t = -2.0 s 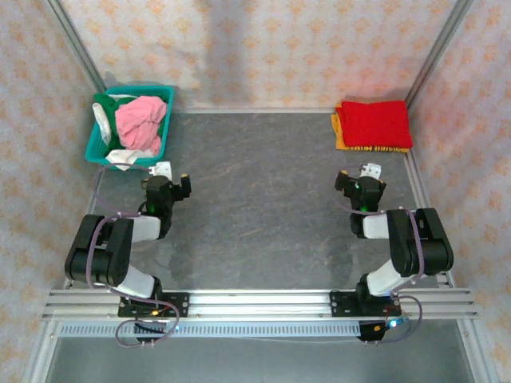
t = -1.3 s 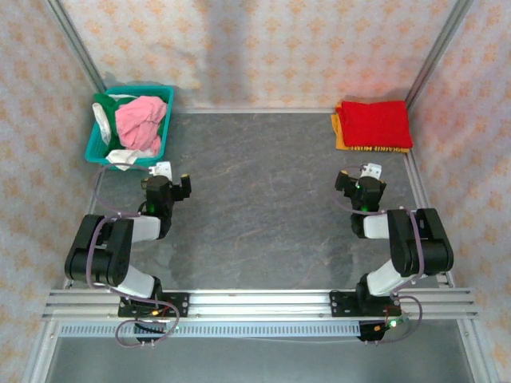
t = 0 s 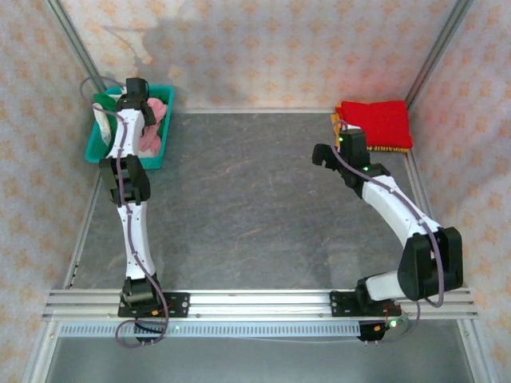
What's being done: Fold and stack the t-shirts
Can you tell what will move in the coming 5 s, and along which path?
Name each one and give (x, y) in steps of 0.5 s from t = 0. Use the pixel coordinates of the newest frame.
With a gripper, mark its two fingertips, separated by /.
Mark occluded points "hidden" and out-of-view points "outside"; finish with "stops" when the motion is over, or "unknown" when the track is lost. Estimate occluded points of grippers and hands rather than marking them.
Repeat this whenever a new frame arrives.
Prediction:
pink t-shirt: (141, 125) (137, 118) (148, 89) (253, 124) (276, 173) (276, 173) (276, 173) (277, 173) (279, 173) stops
robot's left gripper: (129, 123)/(144, 120) (124, 95)/(125, 94) (148, 40)/(149, 40) (246, 63)/(261, 64) (210, 138)/(232, 138) (174, 199)/(193, 194) (175, 207)/(193, 201) (192, 199)/(210, 197) (231, 199)/(245, 204) (238, 204)/(242, 205) (213, 178)/(213, 178)
robot's right gripper: (320, 151)/(349, 156) (320, 150)/(347, 155) (323, 144)/(350, 150) (329, 143)/(356, 152) (302, 164)/(325, 165) (229, 166)/(247, 158) (230, 176)/(242, 171) (240, 163)/(240, 163) (299, 133)/(299, 133) (323, 139)/(323, 139) (339, 138)/(339, 138)

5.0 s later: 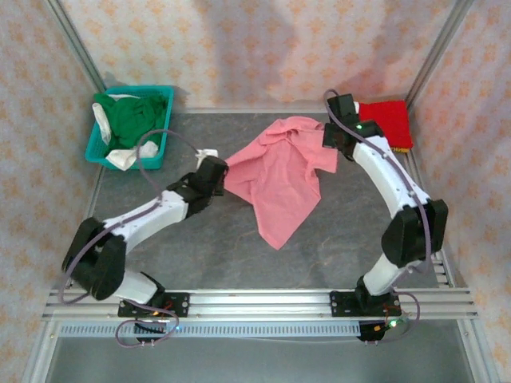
pink t-shirt: (282, 171) (271, 185) (286, 188) (290, 196) stops
robot's left gripper: (210, 176)/(210, 176) (157, 154)/(157, 154) (161, 150)/(174, 147) (212, 183)/(221, 185) (235, 215)/(244, 219) (235, 195)/(236, 195) (231, 191)/(245, 197) (240, 199)/(248, 206) (240, 180)/(240, 180) (243, 192)/(257, 206) (246, 197)/(250, 201)
robot's right gripper: (340, 137)/(340, 137) (388, 125)/(388, 125) (381, 133)/(381, 133) (363, 145)/(363, 145) (355, 152)/(355, 152) (357, 155)/(357, 155) (355, 156)/(355, 156) (352, 158)/(352, 158) stops

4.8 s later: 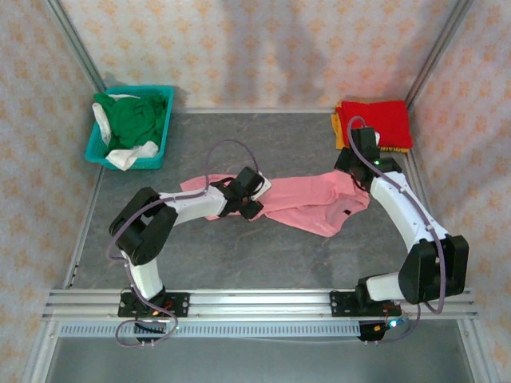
robot's left gripper: (244, 195)/(255, 206) (245, 194)/(246, 195) (238, 183)/(256, 200) (239, 194)/(251, 205) (243, 191)/(243, 191) (236, 188)/(236, 188) (217, 148)/(230, 153) (237, 184)/(253, 196) (233, 199)/(240, 204) (220, 185)/(220, 185) (203, 177)/(203, 177)
robot's right gripper: (351, 160)/(351, 160) (351, 160)/(351, 160) (350, 161)/(350, 161) (349, 162)/(349, 162) (349, 163)/(350, 163) (360, 158)/(360, 158) (360, 145)/(360, 145) (353, 150)/(353, 150) (354, 152)/(354, 152) (356, 153)/(356, 153) (371, 149)/(371, 149)

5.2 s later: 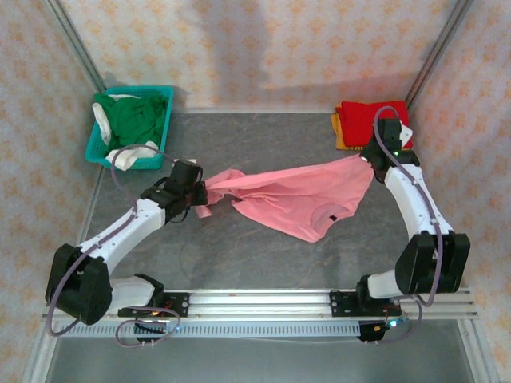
pink t-shirt: (296, 193) (291, 199) (291, 199) (291, 199) (291, 199) (283, 196) (273, 192) (268, 200) (273, 195) stops
robot's left gripper: (197, 191)/(198, 191) (196, 196)/(197, 196) (187, 198)/(199, 195) (214, 224)/(225, 222) (220, 221)/(220, 221) (187, 181)/(187, 181) (135, 163)/(135, 163) (133, 126)/(133, 126) (168, 126)/(182, 122) (180, 128)/(200, 124) (190, 172)/(202, 168)
robot's right gripper: (381, 154)/(381, 154) (372, 164)/(372, 164) (369, 164)/(369, 164) (368, 165)/(368, 165) (368, 166)/(368, 166) (379, 160)/(379, 160) (424, 155)/(424, 155) (424, 119)/(424, 119) (336, 84)/(344, 90) (328, 111)/(340, 120) (322, 157)/(322, 157)

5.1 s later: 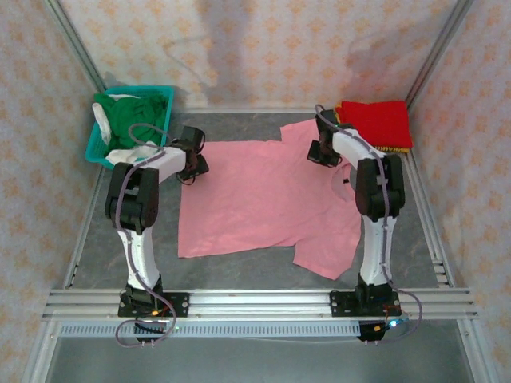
pink t-shirt: (273, 195) (269, 184) (266, 173) stops
robot's left gripper: (189, 173)/(200, 169) (188, 154)/(197, 149) (185, 150)/(196, 142) (164, 197)/(177, 189) (169, 228)/(181, 223) (172, 226)/(177, 224) (174, 221)/(174, 221) (173, 220)/(173, 220) (170, 219)/(170, 219) (166, 226)/(166, 226) (166, 213)/(166, 213)
robot's right gripper: (319, 161)/(319, 161) (311, 146)/(311, 146) (303, 138)/(306, 140) (311, 178)/(324, 180) (307, 195)/(320, 196) (309, 195)/(321, 197) (321, 218)/(333, 223) (321, 240)/(330, 245) (328, 240)/(328, 240) (338, 241)/(338, 241) (338, 213)/(338, 213)

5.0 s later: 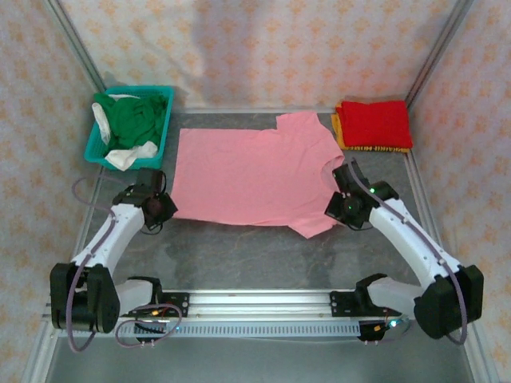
pink t-shirt: (263, 175) (263, 170) (263, 167) stops
robot's left gripper: (166, 214)/(166, 214) (169, 201)/(169, 201) (168, 195)/(168, 195) (166, 193)/(168, 191) (161, 173)/(170, 168) (174, 199)/(185, 195) (181, 194)/(192, 191) stops
robot's right gripper: (338, 215)/(338, 215) (335, 194)/(335, 194) (336, 182)/(336, 182) (331, 176)/(332, 176) (322, 149)/(329, 152) (310, 189)/(316, 192) (303, 190)/(309, 194) (305, 193)/(309, 196) (305, 192)/(307, 192) (306, 186)/(306, 186) (300, 166)/(300, 166)

